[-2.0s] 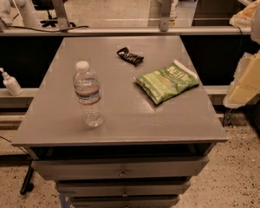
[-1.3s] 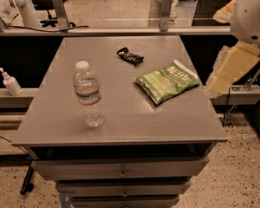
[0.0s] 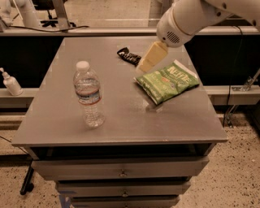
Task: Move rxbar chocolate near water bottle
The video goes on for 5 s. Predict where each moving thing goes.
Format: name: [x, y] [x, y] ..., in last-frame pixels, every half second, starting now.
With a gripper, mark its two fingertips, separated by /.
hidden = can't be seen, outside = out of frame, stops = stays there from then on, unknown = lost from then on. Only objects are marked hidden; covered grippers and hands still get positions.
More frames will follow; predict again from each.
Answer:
robot gripper: [138, 72]/[160, 23] [136, 69]/[158, 25] [134, 66]/[157, 27] [129, 62]/[152, 31] [121, 62]/[145, 36] [119, 65]/[142, 41] [122, 65]/[143, 44] [124, 63]/[142, 46] [129, 57]/[137, 48] [131, 52]/[133, 49] [128, 48]/[129, 46]

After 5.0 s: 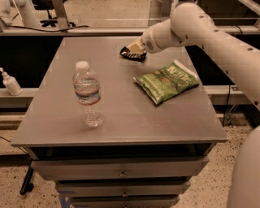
black chocolate rxbar: [133, 55] [133, 55] [133, 55] [133, 55] [133, 55] [133, 55] [133, 55] [128, 55] stops
robot gripper: [128, 48]/[129, 46] [129, 51]/[133, 46] [131, 54]/[137, 45] [131, 58]/[141, 44] [129, 62]/[144, 45] [128, 65]/[145, 46] [129, 65]/[143, 49] [128, 64]/[136, 54] [129, 62]/[134, 56] stops

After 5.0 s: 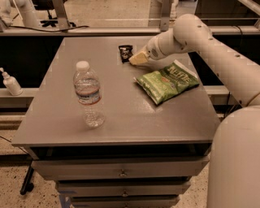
black chocolate rxbar: [126, 54] [126, 53] [126, 52] [134, 39] [134, 16] [122, 27] [114, 49] [109, 70] [107, 82] [106, 91] [108, 94]
robot gripper: [130, 61]/[133, 57] [131, 59]/[134, 56] [134, 57]/[136, 55] [138, 30]/[139, 28] [137, 3]/[139, 0] [127, 13]/[128, 10] [118, 37]/[120, 34] [113, 58]/[115, 55] [112, 72]/[113, 69] [112, 83]/[114, 80] [115, 88]/[117, 84]

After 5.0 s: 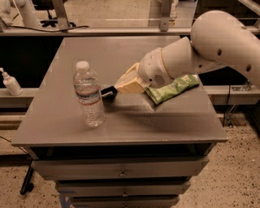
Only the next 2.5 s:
black chocolate rxbar: [108, 94] [110, 98] [114, 103] stops
robot gripper: [115, 88]/[117, 84] [117, 93]/[119, 85] [118, 102]/[121, 82] [125, 109]/[130, 66] [134, 99]/[143, 51] [151, 76]/[164, 26]

